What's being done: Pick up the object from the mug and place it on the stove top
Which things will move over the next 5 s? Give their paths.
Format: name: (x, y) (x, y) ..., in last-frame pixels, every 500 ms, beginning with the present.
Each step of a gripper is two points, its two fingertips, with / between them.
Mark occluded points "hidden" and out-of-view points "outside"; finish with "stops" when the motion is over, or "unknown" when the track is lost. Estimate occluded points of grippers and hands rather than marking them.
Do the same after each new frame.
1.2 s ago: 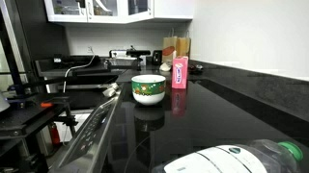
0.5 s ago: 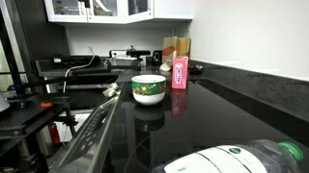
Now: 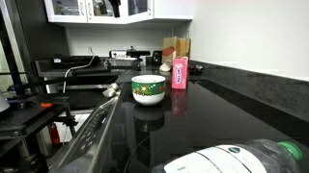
green and white marker: hidden hidden hidden hidden hidden (151, 87) (152, 85) (153, 71) (144, 51) (163, 47) (182, 49)
gripper: (106, 14)/(118, 17) (119, 44)/(130, 43) (130, 64)/(138, 62) (141, 78)/(148, 75) (146, 82)/(152, 79) (144, 91)/(148, 88) (146, 92)/(148, 91) (144, 83)/(147, 81) (137, 55)/(141, 54) (155, 55)/(159, 53) (178, 56)/(183, 53)

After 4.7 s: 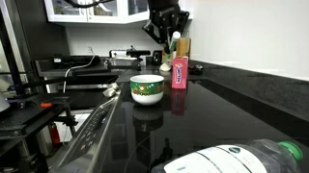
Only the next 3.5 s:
green and white marker: (172, 45) (189, 56) (200, 77) (207, 96) (209, 104) (212, 111) (210, 114) (207, 113)
gripper: (167, 53)/(172, 51) (186, 63)/(192, 61) (195, 86)/(201, 84) (206, 97)/(212, 96) (202, 101)/(224, 96) (199, 89)/(232, 76) (180, 63)/(211, 52) unknown

